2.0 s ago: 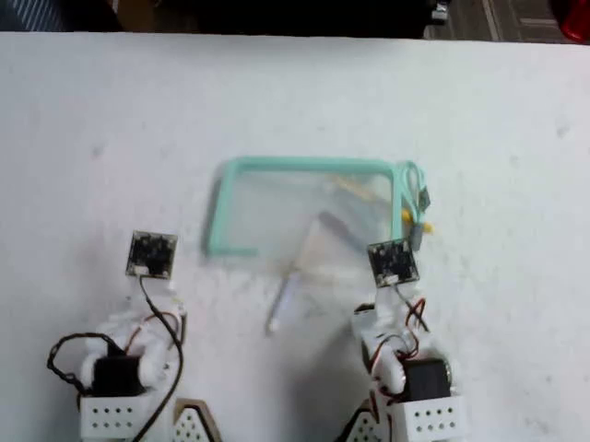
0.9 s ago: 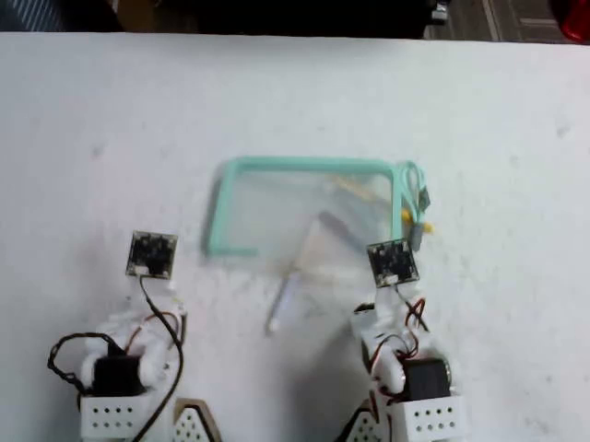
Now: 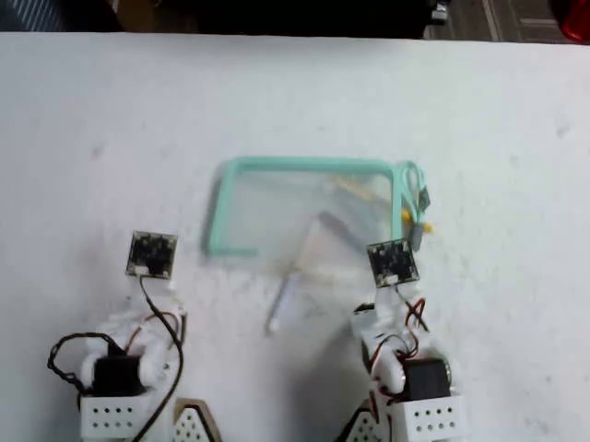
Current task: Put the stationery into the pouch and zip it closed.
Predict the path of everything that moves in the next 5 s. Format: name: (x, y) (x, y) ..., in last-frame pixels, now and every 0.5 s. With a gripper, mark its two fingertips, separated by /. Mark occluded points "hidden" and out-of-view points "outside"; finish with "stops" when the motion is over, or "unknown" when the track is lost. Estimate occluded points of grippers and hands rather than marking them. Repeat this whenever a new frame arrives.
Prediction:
left gripper: (158, 286)/(165, 287) (158, 286)/(165, 287) (158, 286)/(165, 287) (158, 286)/(165, 287) (155, 283)/(162, 283) (148, 273)/(156, 274) (141, 263)/(149, 264) (173, 226)/(183, 227) (206, 188)/(217, 191) (227, 181)/(240, 187) (229, 191)/(242, 197)
right gripper: (375, 285)/(383, 283) (375, 285)/(383, 283) (375, 285)/(383, 283) (375, 285)/(383, 283) (371, 272)/(379, 270) (362, 239)/(369, 237) (352, 206)/(360, 204) (373, 207)/(380, 205) (394, 207)/(401, 206) (401, 208)/(408, 207) (395, 213)/(405, 212)

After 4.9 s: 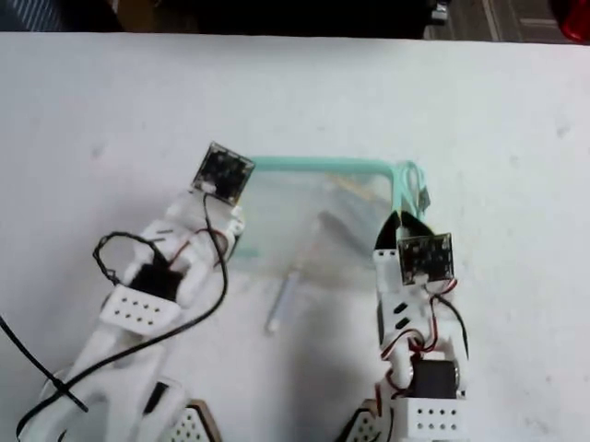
translucent pouch with teal zipper: (309, 215) (309, 215) (309, 215) (308, 215) (306, 215) (301, 217) (296, 214) (279, 203) (278, 217) (284, 232) (279, 238)
left gripper: (229, 191)/(242, 197) (229, 192)/(242, 199) (229, 193)/(242, 199) (229, 193)/(242, 199) (227, 191)/(243, 198) (225, 187)/(251, 200) (242, 205)/(278, 226) (256, 225)/(291, 250) (256, 228)/(289, 250) (241, 221)/(275, 239) (219, 213)/(256, 228)
right gripper: (395, 212)/(404, 211) (396, 216)/(412, 215) (404, 226)/(424, 225) (409, 234)/(431, 234) (404, 234)/(421, 234) (404, 225)/(416, 224) (402, 179)/(414, 176) (353, 161)/(373, 156) (314, 122)/(339, 113) (278, 108)/(307, 97) (234, 96)/(262, 83)

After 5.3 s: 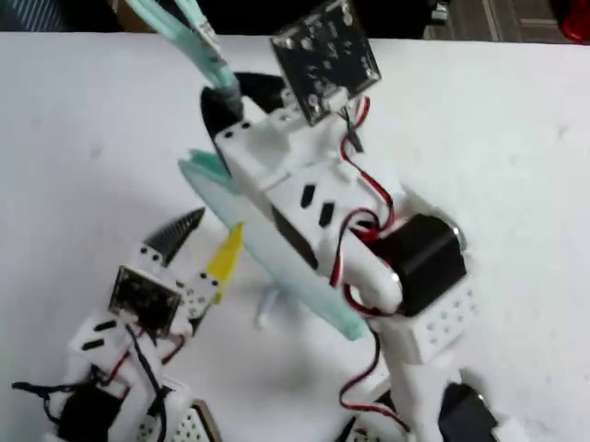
translucent pouch with teal zipper: (275, 241) (254, 206) (238, 168) (235, 179) (232, 190) (225, 221) (210, 281) (219, 262) (219, 220) (274, 138) (223, 158)
left gripper: (205, 208)/(243, 222) (182, 206)/(228, 218) (151, 197)/(201, 203) (143, 192)/(192, 195) (135, 188)/(183, 188) (131, 182)/(177, 183) (132, 176)/(175, 180) (93, 197)/(144, 192) (106, 219)/(171, 221) (109, 216)/(174, 217) (113, 216)/(174, 218)
right gripper: (206, 87)/(232, 75) (202, 50)/(229, 38) (212, 13)/(238, 5) (208, 32)/(234, 22) (204, 51)/(230, 40) (178, 80)/(204, 66) (119, 123)/(145, 105) (132, 111)/(155, 95) (144, 69)/(170, 54) (222, 13)/(249, 6) (145, 39)/(172, 27)

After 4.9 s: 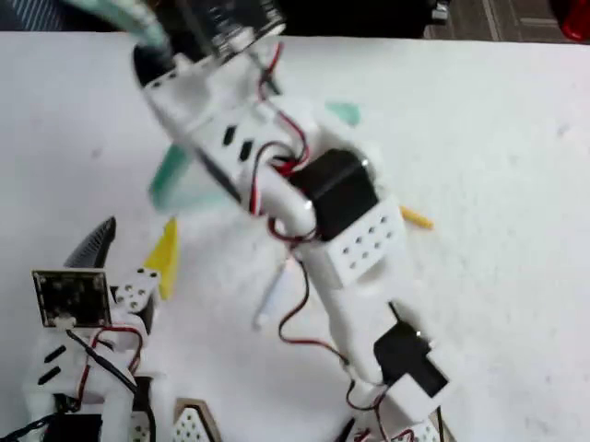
translucent pouch with teal zipper: (247, 158) (200, 170) (263, 198) (219, 247) (205, 262) (197, 255) (189, 247) (200, 225) (229, 197) (250, 211) (246, 205)
left gripper: (113, 216)/(174, 217) (116, 206)/(173, 207) (122, 180)/(173, 178) (135, 164)/(179, 170) (139, 180)/(182, 187) (151, 209)/(208, 229) (163, 237)/(234, 272) (139, 221)/(210, 239) (104, 201)/(172, 196) (112, 192)/(175, 186) (120, 193)/(178, 189)
right gripper: (139, 45)/(166, 32) (159, 42)/(186, 30) (164, 78)/(192, 63) (142, 94)/(167, 78) (103, 134)/(126, 115) (99, 130)/(122, 111) (94, 126)/(118, 108) (125, 112)/(149, 95) (176, 89)/(200, 77) (190, 137)/(206, 126) (172, 180)/(184, 168)

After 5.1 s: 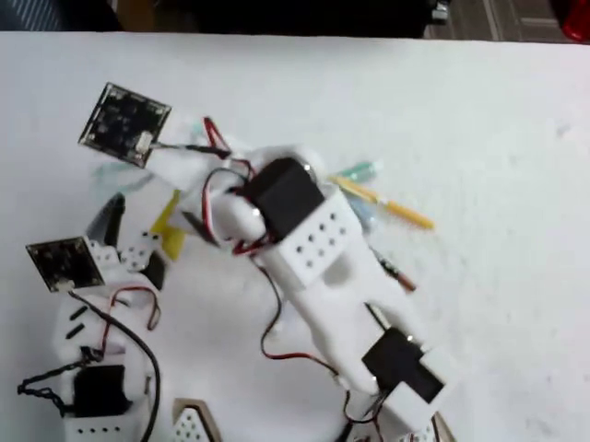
translucent pouch with teal zipper: (244, 203) (258, 235) (272, 268) (275, 274) (275, 256) (276, 225) (276, 195) (280, 191) (289, 198) (288, 200) (254, 182)
white and lavender pen: (297, 278) hidden hidden hidden hidden hidden (332, 295) stops
black and red pen: (367, 251) (374, 249) (380, 246) (382, 246) (382, 246) (382, 246) (382, 246) (382, 246) (382, 246) (382, 246) hidden
left gripper: (121, 193)/(178, 190) (106, 204)/(145, 198) (91, 214)/(112, 207) (50, 229)/(62, 222) (37, 240)/(50, 235) (46, 248)/(66, 246) (55, 256)/(82, 257) (106, 222)/(127, 221) (151, 202)/(184, 201) (177, 187)/(221, 186) (158, 171)/(204, 169)
right gripper: (168, 187)/(179, 175) (188, 197)/(201, 181) (208, 206)/(222, 188) (199, 239)/(211, 222) (188, 227)/(199, 212) (183, 181)/(194, 168) (177, 135)/(188, 124) (185, 108)/(196, 97) (198, 89)/(212, 77) (206, 76)/(223, 62) (198, 75)/(216, 59)

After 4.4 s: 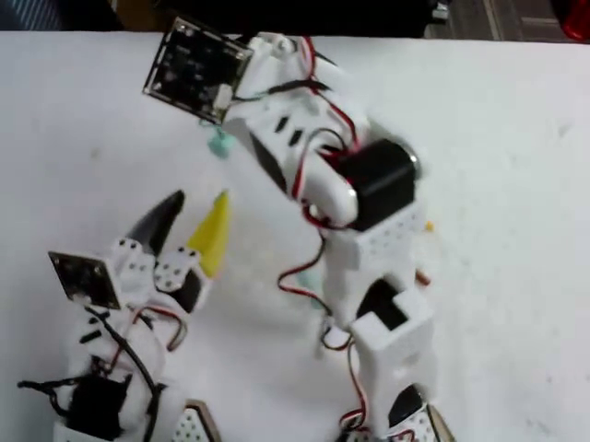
translucent pouch with teal zipper: (297, 204) (263, 187) (230, 169) (215, 200) (212, 231) (205, 226) (212, 229) (225, 235) (223, 236) (224, 226) (227, 226)
left gripper: (182, 191)/(226, 191) (163, 175)/(208, 174) (145, 160)/(191, 157) (134, 151)/(181, 151) (105, 173)/(155, 170) (74, 212)/(129, 201) (152, 221)/(218, 226) (173, 214)/(230, 219) (182, 219)/(218, 215) (185, 221)/(220, 216) (188, 221)/(221, 218)
right gripper: (208, 76)/(225, 63) (200, 75)/(218, 60) (193, 74)/(211, 57) (171, 104)/(190, 86) (161, 125)/(179, 107) (171, 117)/(190, 99) (181, 122)/(199, 104) (203, 141)/(222, 121) (198, 143)/(216, 125) (229, 98)/(245, 86) (256, 91)/(270, 80)

